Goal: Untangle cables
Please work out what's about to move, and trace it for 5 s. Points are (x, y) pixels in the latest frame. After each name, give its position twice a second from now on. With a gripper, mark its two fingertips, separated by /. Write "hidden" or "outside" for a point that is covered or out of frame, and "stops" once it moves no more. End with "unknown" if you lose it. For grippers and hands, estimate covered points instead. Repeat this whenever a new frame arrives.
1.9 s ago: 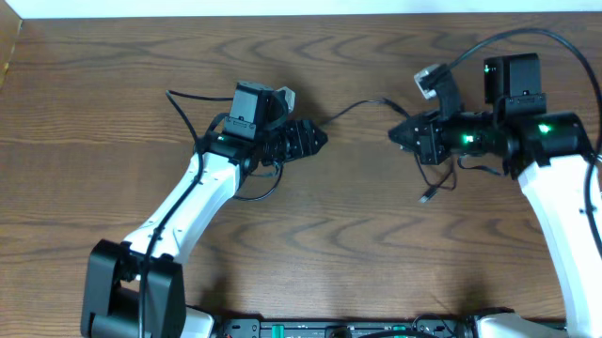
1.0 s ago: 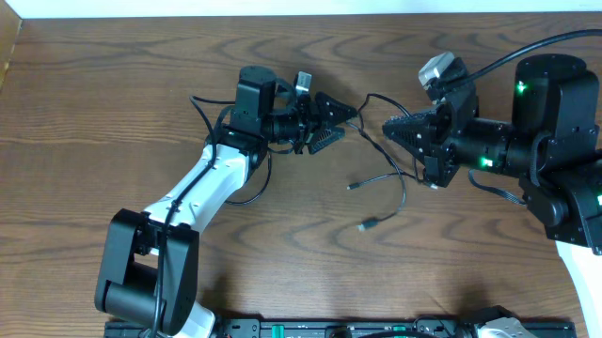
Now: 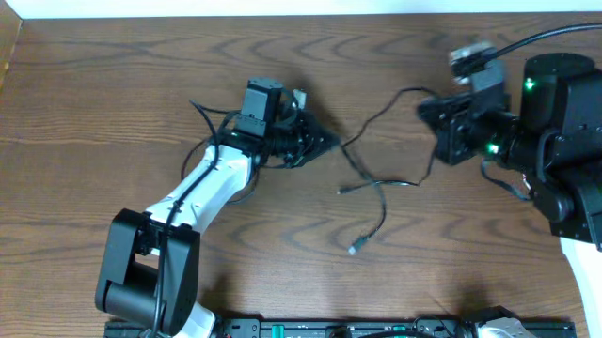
long black USB cable: (287, 174) (226, 165) (230, 173) (245, 197) (245, 196) (308, 169) (386, 178) (400, 183) (400, 183) (399, 183) (404, 164)
thin black cable: (390, 143) (472, 112) (534, 129) (539, 99) (568, 178) (579, 215) stops
robot's left gripper: (336, 141)/(337, 140) (262, 150)/(263, 149) (294, 162)/(296, 161) (291, 188)/(293, 187) (301, 184)/(302, 184) (361, 137)/(363, 137) (369, 160)/(391, 179) (282, 154)/(309, 163) (250, 148)/(279, 151) (223, 148)/(252, 143) (223, 148)/(252, 143)
robot's right gripper: (424, 108)/(424, 108) (565, 99)/(565, 99) (542, 88)/(542, 88) outside outside (563, 105)/(581, 118) (534, 104)/(559, 118) (472, 139)/(502, 144) (427, 190)/(450, 190) (420, 198)/(436, 197) (430, 179)/(430, 179)

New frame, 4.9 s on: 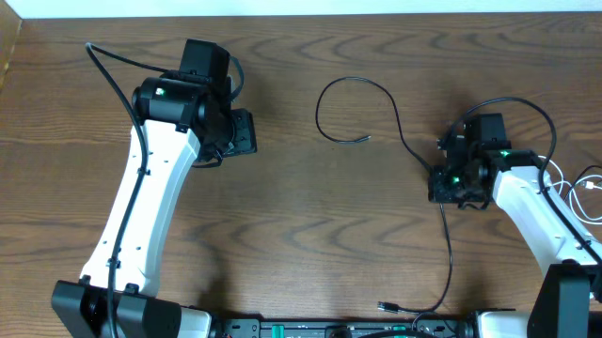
long black USB cable: (397, 181) (434, 95) (552, 87) (583, 100) (576, 113) (568, 124) (562, 137) (559, 146) stops
robot's left gripper: (223, 148)/(252, 143) (223, 149)/(251, 144) (223, 149)/(251, 145) (223, 149)/(252, 144) (223, 148)/(252, 144) (223, 148)/(252, 144) (223, 148)/(252, 144) (223, 133)/(255, 128) (190, 170)/(229, 160) (188, 194)/(228, 188) (180, 218)/(230, 209)
robot's right gripper: (431, 189)/(431, 189) (490, 46)/(490, 46) outside outside outside (596, 104)/outside (558, 84)/(600, 97) (494, 92)/(534, 101) (431, 129)/(477, 124) (423, 162)/(467, 162) (441, 174)/(493, 167)

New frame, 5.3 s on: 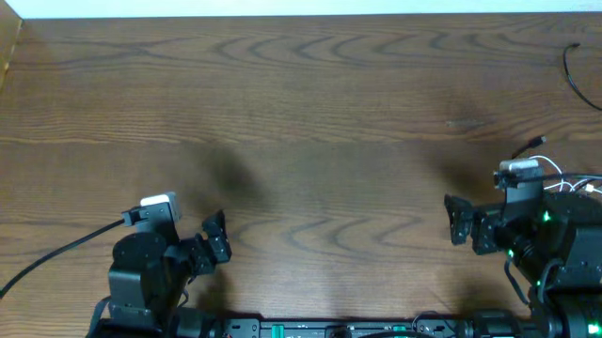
robot's right gripper: (447, 198)/(502, 189) (444, 227)/(497, 220) (446, 228)/(499, 221) (452, 191)/(511, 179) (453, 183)/(515, 171) (456, 181)/(519, 172) (442, 193)/(496, 185) (452, 188)/(508, 184) stops

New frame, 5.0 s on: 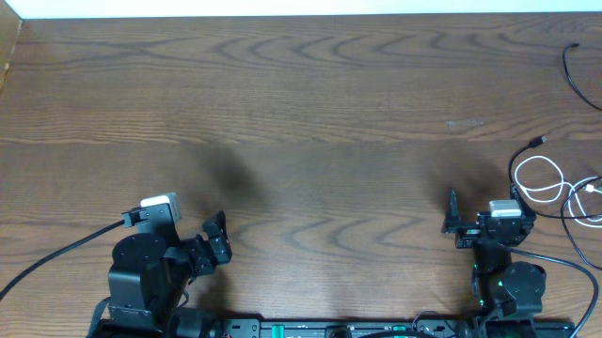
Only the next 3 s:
robot's left gripper: (171, 223)/(223, 215) (162, 225)/(211, 215) (158, 195)/(205, 185) (165, 194)/(214, 190) stops

